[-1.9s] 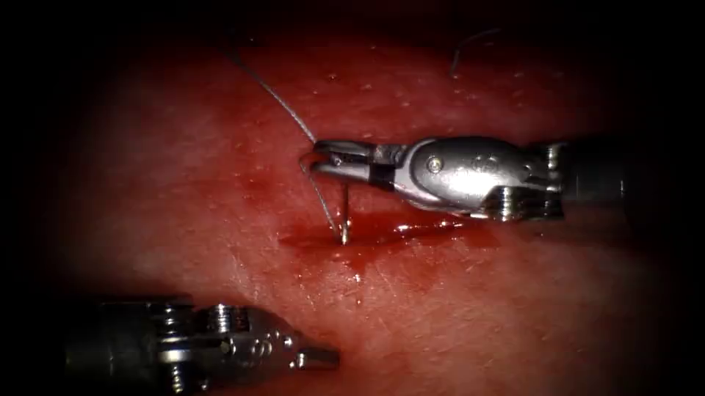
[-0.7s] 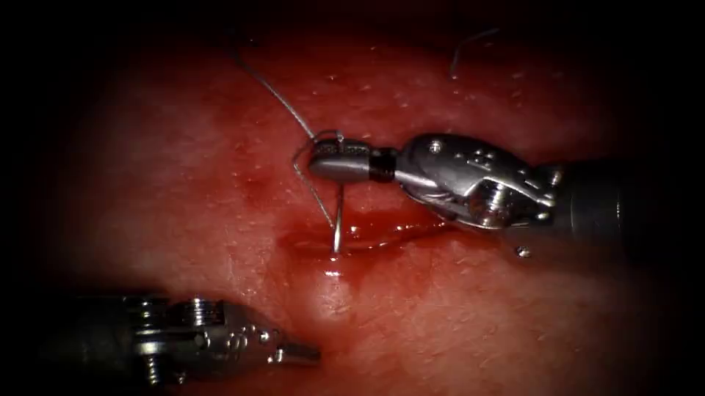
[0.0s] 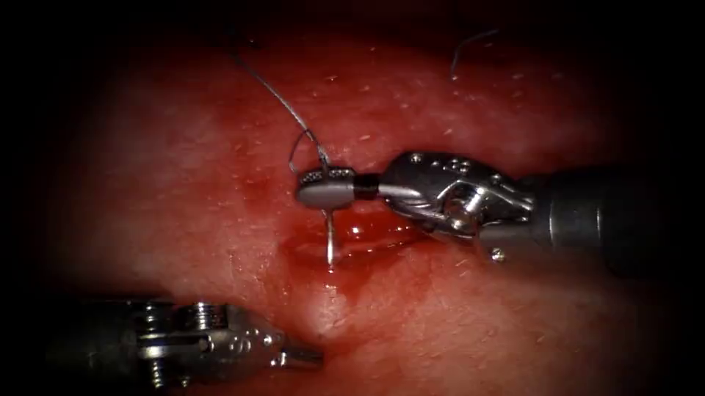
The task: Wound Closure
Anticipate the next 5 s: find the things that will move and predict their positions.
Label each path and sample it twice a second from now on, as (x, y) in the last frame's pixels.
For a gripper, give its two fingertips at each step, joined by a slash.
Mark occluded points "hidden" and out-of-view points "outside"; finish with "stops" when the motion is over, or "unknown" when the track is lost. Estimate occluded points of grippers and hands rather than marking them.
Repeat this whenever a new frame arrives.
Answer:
curved suture needle: (331, 236) (327, 255) (330, 266) (334, 270) (345, 248) (349, 242) (350, 244) (341, 273) (330, 323) (303, 359) (259, 367)
blue-green suture thread: (300, 135) (302, 139) (305, 139) (308, 139) (312, 141) (313, 142) (312, 145) (307, 148) (308, 150) (314, 170) (313, 181)
left gripper: (323, 356)/(322, 364) (314, 359)/(311, 367) (305, 348)/(303, 361) (300, 335)/(299, 356) (314, 315)/(313, 354) (349, 306)/(349, 334) (367, 299)/(367, 321) (360, 306)/(361, 330) (362, 342)/(362, 364) (333, 382)/(328, 390) (299, 395)/(290, 395)
right gripper: (300, 178)/(296, 195) (297, 208)/(295, 223) (312, 216)/(309, 247) (346, 207)/(345, 249) (433, 150)/(437, 189) (419, 159)/(418, 199) (418, 170)/(417, 213) (421, 208)/(426, 250) (396, 260)/(402, 290) (350, 269)/(349, 308) (319, 261)/(313, 315)

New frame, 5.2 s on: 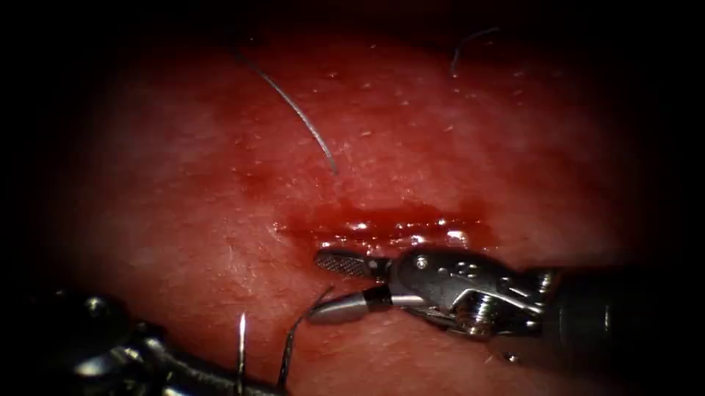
curved suture needle: (240, 363) (234, 281) (223, 238) (202, 221) (176, 204) (144, 183) (107, 153) (131, 159) (139, 165) (121, 176) (107, 163)
blue-green suture thread: (312, 181) (303, 160) (297, 145) (310, 139) (335, 136) (347, 129) (313, 111) (309, 128) (324, 188) (361, 138) (365, 109)
left gripper: (290, 395)/(281, 395) (257, 334)/(253, 362) (234, 308)/(233, 349) (202, 293)/(203, 332) (160, 269)/(161, 304) (114, 239)/(117, 271) (74, 201)/(79, 231) (101, 214)/(105, 242) (110, 224)/(114, 252) (91, 232)/(96, 260) (77, 215)/(83, 244)
right gripper: (315, 259)/(307, 317) (331, 259)/(328, 314) (318, 267)/(316, 296) (310, 286)/(308, 296) (317, 309)/(315, 317) (328, 315)/(323, 336) (342, 270)/(325, 335) (308, 274)/(305, 286) outside outside (367, 275)/(344, 355)

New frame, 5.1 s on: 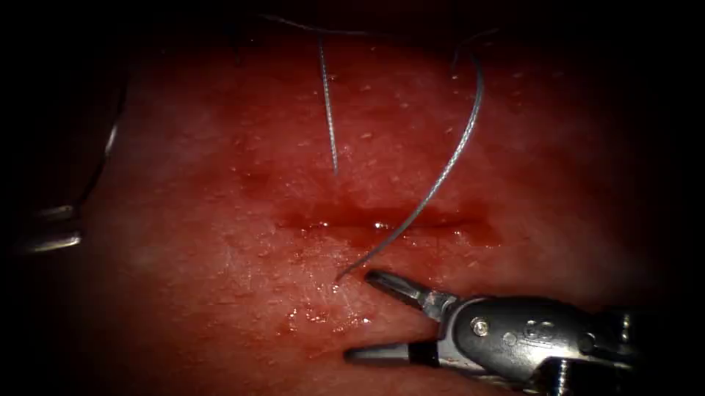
curved suture needle: (105, 160) (112, 163) (134, 176) (163, 194) (170, 198) (170, 198) (172, 198) (177, 201) (177, 202) (180, 202) (183, 204)
blue-green suture thread: (363, 105) (367, 108) (387, 165) (404, 185) (408, 180) (410, 176) (413, 176) (408, 171) stops
left gripper: (75, 210)/(80, 240) (85, 216)/(89, 244) (108, 230)/(113, 258) (136, 255)/(142, 284) (141, 262)/(145, 293) (140, 265)/(145, 295) (141, 267)/(145, 298) (145, 271)/(149, 303) (145, 273)/(149, 304) (146, 274)/(150, 306) (150, 277)/(154, 309)
right gripper: (367, 275)/(344, 355) (331, 256)/(323, 282) (372, 373)/(369, 377) outside (348, 279)/(326, 363) (347, 294)/(332, 351) (346, 318)/(343, 330) (352, 364)/(343, 392) (354, 343)/(337, 395) (349, 256)/(326, 337) (348, 327)/(342, 351)

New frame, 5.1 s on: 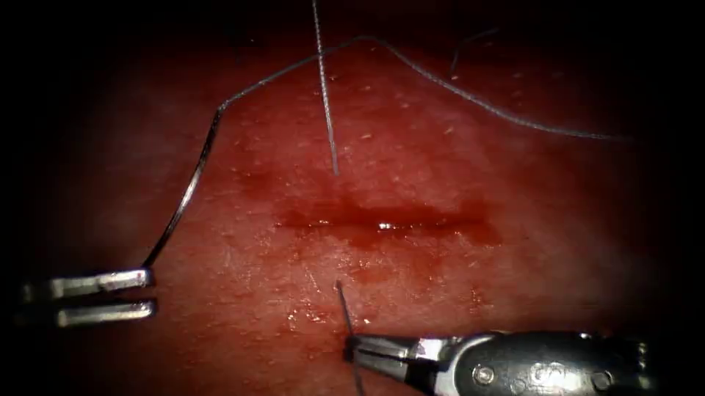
blue-green suture thread: (408, 165) (408, 165) (408, 165) (408, 165) (408, 165) (408, 167) (408, 171) (408, 171) (408, 171) (418, 177) (424, 181)
right gripper: (348, 341)/(345, 354) outside (342, 323)/(328, 395) (334, 282)/(320, 350) (332, 292)/(325, 327) outside outside outside (339, 279)/(324, 362) (337, 283)/(330, 324) (332, 341)/(330, 355)

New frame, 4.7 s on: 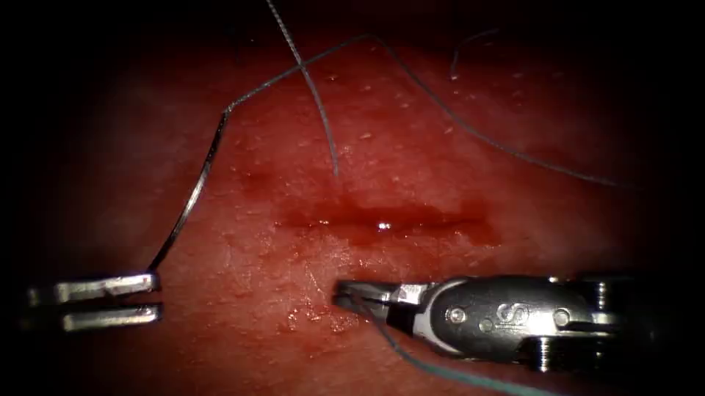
curved suture needle: (191, 206) (191, 206) (192, 207) (185, 140) (208, 108) (199, 108) (203, 126) (205, 133) stops
blue-green suture thread: (424, 181) (424, 181) (430, 185) (457, 179) (468, 168) (463, 160) (463, 151) (463, 146) (463, 136) (459, 127) (460, 126)
left gripper: (157, 282)/(161, 314) (157, 282)/(161, 315) (161, 283)/(164, 315) (161, 199)/(165, 229) (196, 159)/(200, 184) (197, 156)/(201, 177) (174, 117)/(192, 212) (150, 92)/(185, 242) (186, 131)/(210, 233) (215, 161)/(238, 255) (301, 177)/(335, 346)
right gripper: (336, 286)/(334, 299) (329, 378)/(327, 392) (317, 378)/(315, 392) (385, 224)/(361, 286) (348, 135)/(312, 186) (338, 101)/(290, 140) (318, 103)/(299, 120) (324, 105)/(316, 114) (323, 88)/(315, 97) (335, 67)/(302, 96) (404, 70)/(360, 124)

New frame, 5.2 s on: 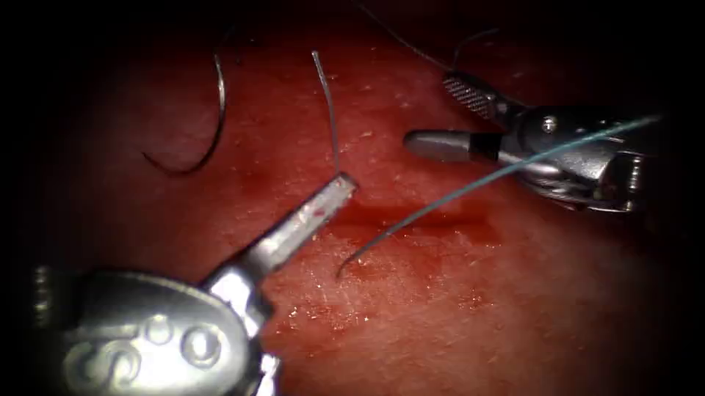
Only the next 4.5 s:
blue-green suture thread: (463, 129) (466, 145) (467, 147) (467, 147) (446, 145) (414, 135) (396, 129) (394, 137) (392, 144) (391, 151)
left gripper: (351, 180)/(391, 395) (462, 112)/(542, 366) (548, 124)/(612, 316) (564, 160)/(592, 237) (445, 171)/(451, 196) (296, 155)/(304, 180) (231, 153)/(238, 173) (223, 163)/(229, 183) (215, 173)/(221, 194) (208, 181)/(214, 202)
right gripper: (445, 78)/(404, 140) (466, 149)/(431, 215) (459, 161)/(422, 225) (453, 162)/(418, 227) (447, 163)/(414, 229) (390, 194)/(365, 272) (320, 221)/(299, 310) (276, 217)/(250, 303) (232, 212)/(201, 295) (211, 207)/(178, 288)

